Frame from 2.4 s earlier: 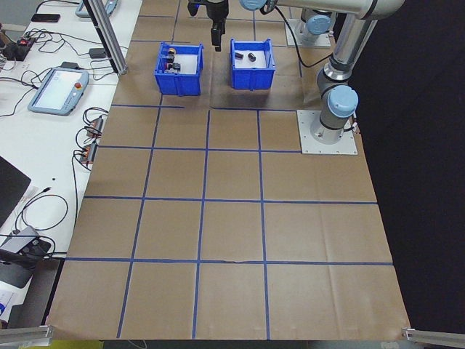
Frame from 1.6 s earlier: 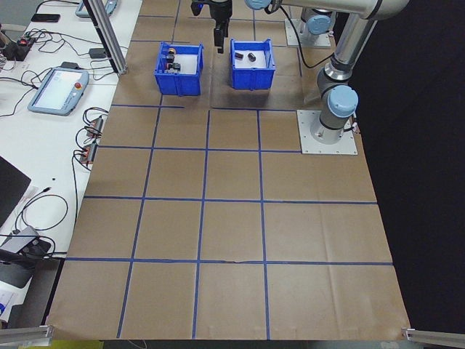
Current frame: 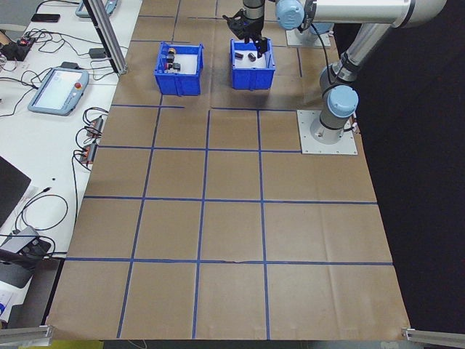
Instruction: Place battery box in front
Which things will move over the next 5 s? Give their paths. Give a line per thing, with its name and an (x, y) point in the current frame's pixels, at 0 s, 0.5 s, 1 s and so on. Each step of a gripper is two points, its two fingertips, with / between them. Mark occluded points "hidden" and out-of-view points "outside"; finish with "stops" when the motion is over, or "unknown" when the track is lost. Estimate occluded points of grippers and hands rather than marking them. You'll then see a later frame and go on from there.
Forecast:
blue bin with black batteries: (252, 65) (252, 65) (252, 65) (252, 65) (252, 65) (252, 65) (252, 63) (250, 64) (245, 67) (239, 69) (233, 72)
blue bin with push buttons: (179, 69) (179, 69) (179, 69) (179, 69) (179, 69) (179, 69) (179, 69) (179, 69) (176, 57) (173, 39) (169, 20)
right gripper: (260, 57)/(256, 48) (273, 53)/(266, 45) (285, 50)/(276, 43) (282, 54)/(273, 48) (279, 58)/(270, 53) (276, 62)/(266, 58) (272, 58)/(268, 56) (272, 58)/(268, 57) (268, 61)/(264, 60) (262, 65)/(259, 64) (256, 69)/(253, 68)
left gripper: outside outside (184, 11)/(201, 16) (185, 27)/(203, 31) (187, 43)/(205, 45) (188, 60)/(207, 60) (189, 65)/(208, 66) (193, 64)/(203, 64) outside outside outside

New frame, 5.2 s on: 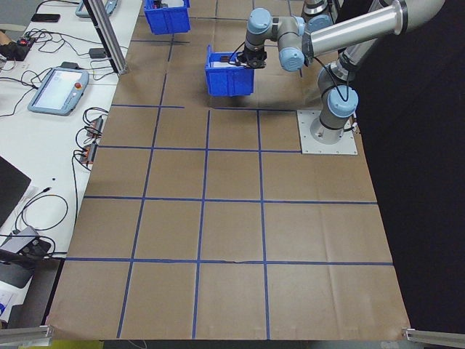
blue bin with black batteries: (230, 73) (210, 64) (197, 61) (189, 61) (182, 60) (180, 62) stops
blue bin with push buttons: (167, 12) (176, 6) (190, 6) (206, 9) (223, 12) (232, 17) (240, 23) (242, 33) (243, 43) (243, 50) (243, 58)
right gripper: (254, 71)/(250, 70) (233, 68)/(229, 68) (220, 68)/(216, 67) (212, 68)/(208, 66) (204, 68)/(200, 66) (202, 64)/(196, 61) (203, 60)/(194, 55) (212, 60)/(205, 53) (221, 61)/(216, 51) (223, 59)/(220, 50) (225, 58)/(224, 50)
left gripper: outside outside outside outside outside outside (257, 17)/(261, 17) (259, 27)/(262, 27) (260, 38)/(264, 37) (259, 43)/(264, 43) (257, 48)/(264, 48)

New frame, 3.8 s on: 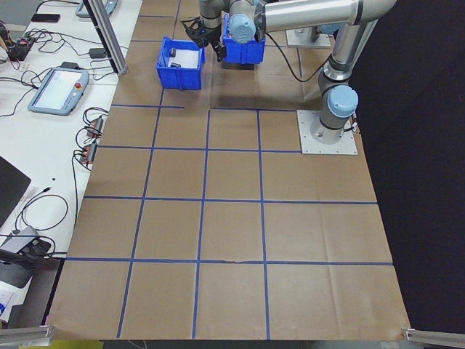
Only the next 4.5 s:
blue bin with push buttons: (243, 40) (243, 47) (243, 55) (243, 59) stops
right gripper: (220, 61)/(214, 52) (222, 60)/(218, 51) stops
left gripper: (260, 36)/(264, 36) (259, 41)/(264, 41) (258, 46)/(264, 46) (254, 45)/(264, 45) (246, 34)/(263, 36) outside outside outside outside outside

